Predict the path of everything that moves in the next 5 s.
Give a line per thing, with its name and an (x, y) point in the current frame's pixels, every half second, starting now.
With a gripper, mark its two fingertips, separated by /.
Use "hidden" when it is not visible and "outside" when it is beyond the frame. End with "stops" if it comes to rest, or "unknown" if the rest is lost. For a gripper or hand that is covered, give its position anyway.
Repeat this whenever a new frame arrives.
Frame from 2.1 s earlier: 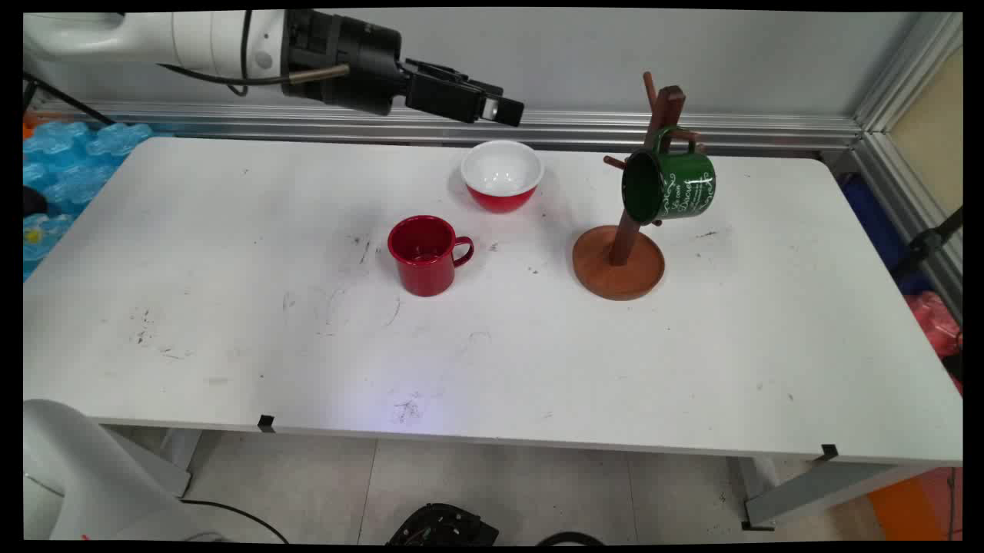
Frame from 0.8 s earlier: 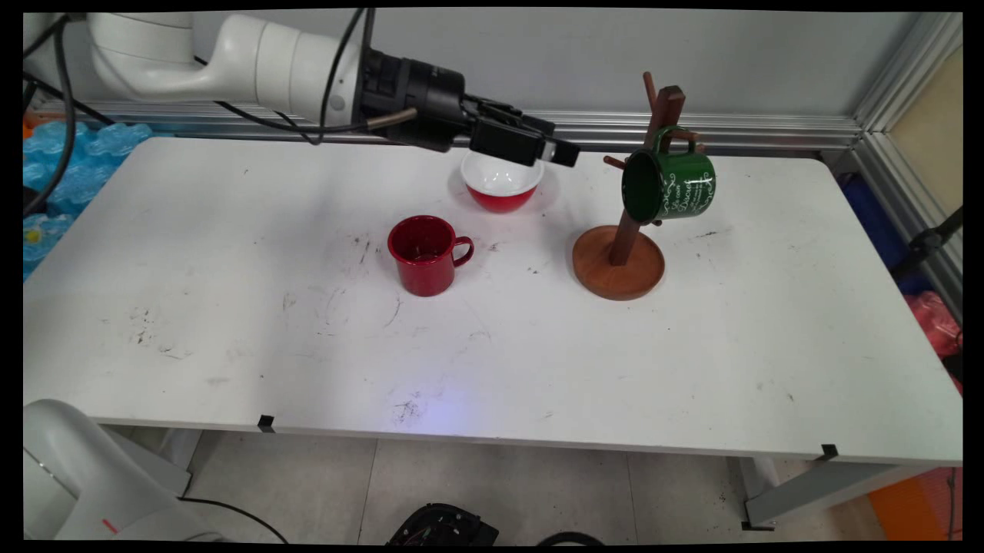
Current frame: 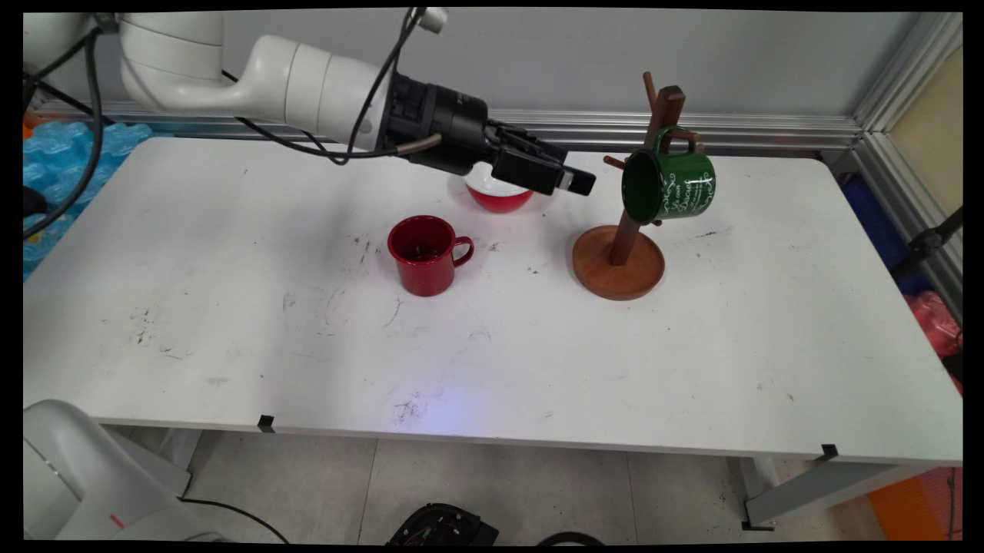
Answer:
black robot gripper: (592, 184)/(566, 154) (605, 202)/(577, 169) (623, 206)/(593, 174) (642, 208)/(610, 174) (653, 210)/(621, 174) (665, 211)/(631, 174) (678, 214)/(643, 176) (688, 220)/(653, 180) (692, 222)/(656, 182) (686, 223)/(651, 182) (680, 221)/(645, 180)

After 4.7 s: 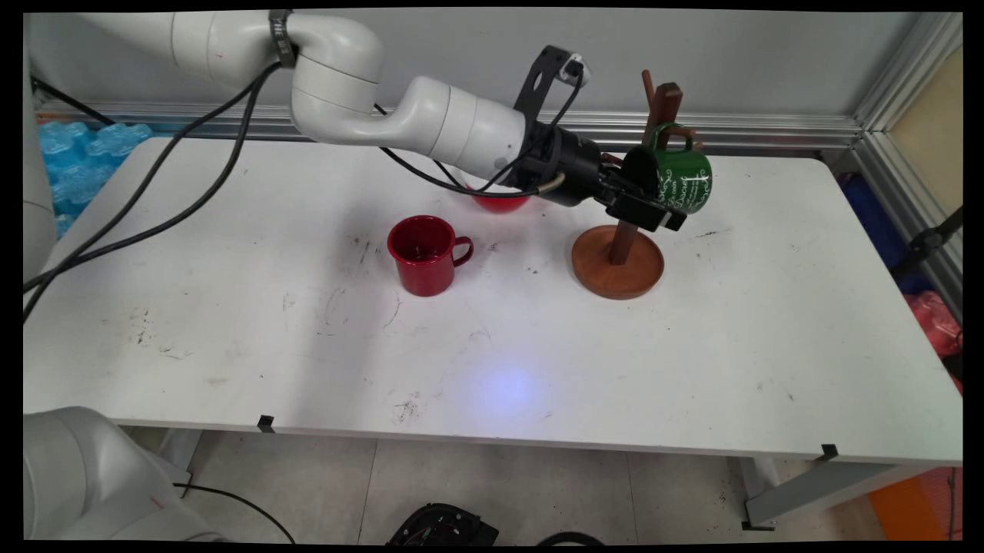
green mug with white lettering: (667, 177) (667, 180) (667, 180) (669, 181) (678, 178) (678, 179) (684, 176) (691, 171) (696, 169) (692, 174) (667, 190)
black robot gripper: (683, 223)/(647, 181) (678, 220)/(643, 178) (675, 219)/(641, 179) (671, 211)/(648, 184) (659, 203)/(656, 197) (658, 203)/(655, 196) (662, 199)/(659, 193) (667, 193)/(664, 187) (669, 190)/(666, 183) (662, 194)/(659, 188) (636, 210)/(633, 204)

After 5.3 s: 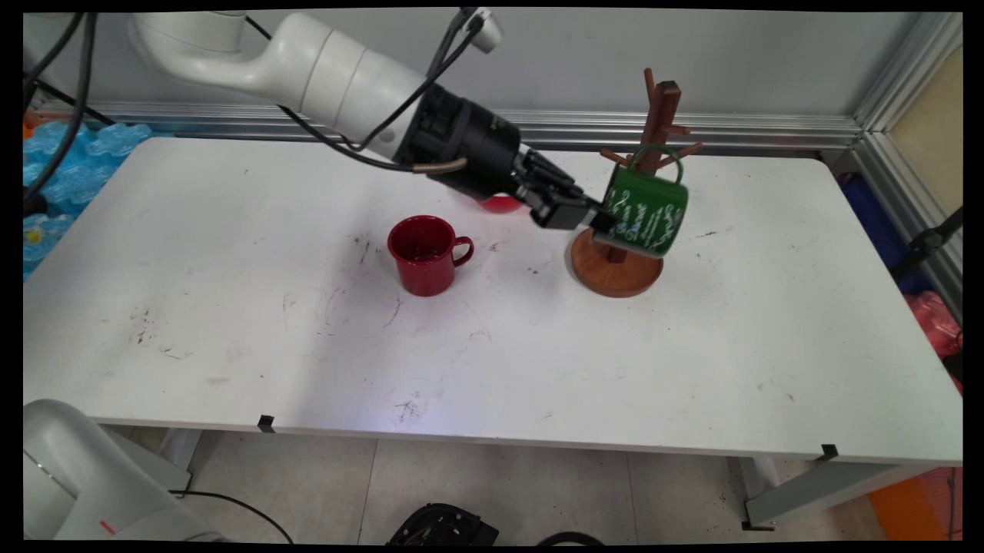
green mug with white lettering: (644, 206) (609, 233) (575, 258) (541, 282) (512, 295) (486, 304) (465, 307) (446, 306) (432, 304) stops
black robot gripper: (612, 224)/(610, 218) (576, 249)/(575, 243) (540, 272)/(540, 266) (504, 293)/(505, 286) (475, 304)/(477, 298) (451, 311)/(452, 304) (430, 313)/(433, 307) (411, 310)/(416, 304) (398, 309)/(403, 303) stops

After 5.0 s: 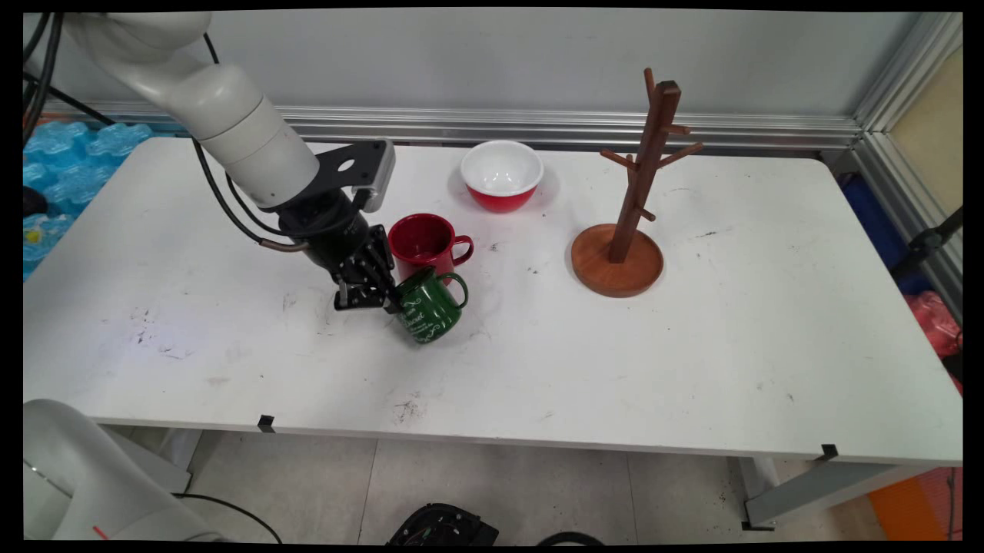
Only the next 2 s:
green mug with white lettering: (429, 304) (430, 310) (432, 316) (439, 322) (466, 352)
black robot gripper: (395, 310)/(400, 304) (395, 315)/(400, 309) (395, 320)/(401, 313) (396, 323)/(405, 310) (395, 338)/(415, 295)

